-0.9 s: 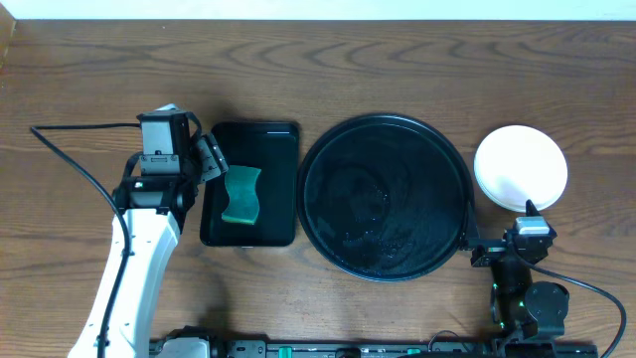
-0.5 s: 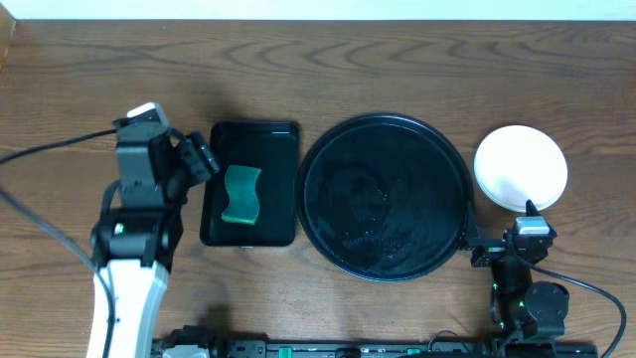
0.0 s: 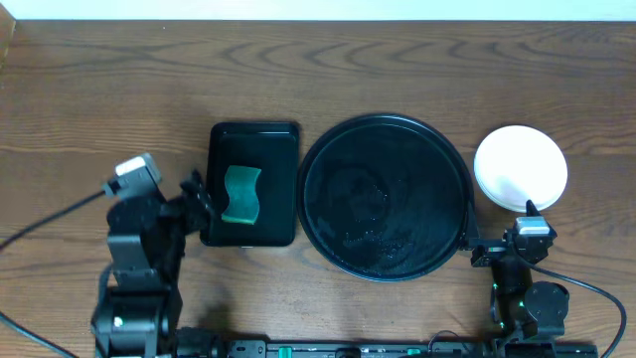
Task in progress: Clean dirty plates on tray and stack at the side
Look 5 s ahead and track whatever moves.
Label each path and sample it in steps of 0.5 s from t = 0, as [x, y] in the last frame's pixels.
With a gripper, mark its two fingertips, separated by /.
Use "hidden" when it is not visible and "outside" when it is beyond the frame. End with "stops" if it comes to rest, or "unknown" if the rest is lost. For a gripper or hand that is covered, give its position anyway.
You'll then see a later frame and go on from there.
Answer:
robot's left gripper: [153, 186]/[194, 169] [164, 251]/[204, 235] [170, 260]/[208, 244] [178, 258]/[215, 244] [177, 255]/[213, 241] [169, 223]/[206, 211] [153, 201]/[193, 191] [151, 193]/[189, 186] [162, 197]/[198, 189] [173, 207]/[212, 200] [172, 205]/[215, 202]

